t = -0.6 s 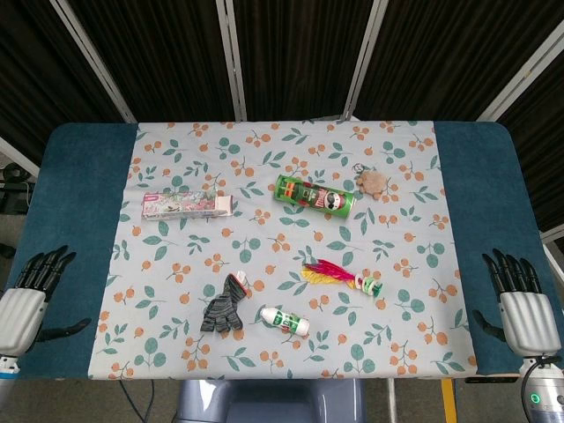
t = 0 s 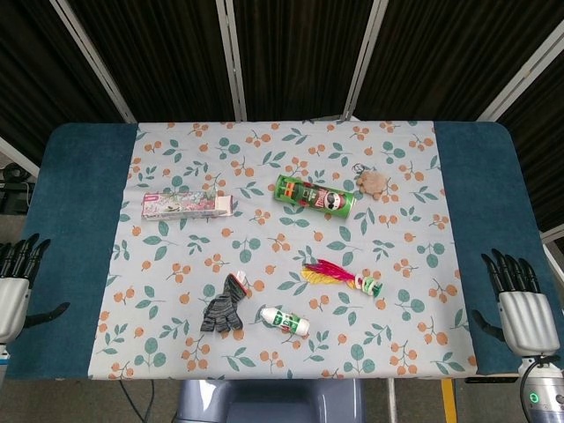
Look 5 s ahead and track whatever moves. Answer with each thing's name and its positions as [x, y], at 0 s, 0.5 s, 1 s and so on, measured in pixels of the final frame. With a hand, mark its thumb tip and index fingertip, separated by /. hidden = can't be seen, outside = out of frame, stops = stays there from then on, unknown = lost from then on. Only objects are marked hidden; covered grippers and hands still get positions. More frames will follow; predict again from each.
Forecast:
colorful feather shuttlecock: [341, 277] [341, 277] [341, 277] [341, 277] [341, 277] [341, 277] [341, 277] [338, 266] [352, 235] [369, 241] [381, 240]
right robot hand: [473, 310]/[482, 255] [431, 299]/[436, 254] [389, 288]/[390, 253] [354, 282]/[354, 257] [327, 280]/[328, 263] [314, 277]/[316, 267] [315, 273]/[315, 269] [321, 252]/[322, 248] [359, 230]/[360, 225] [377, 229]/[379, 224] [391, 229]/[393, 223]

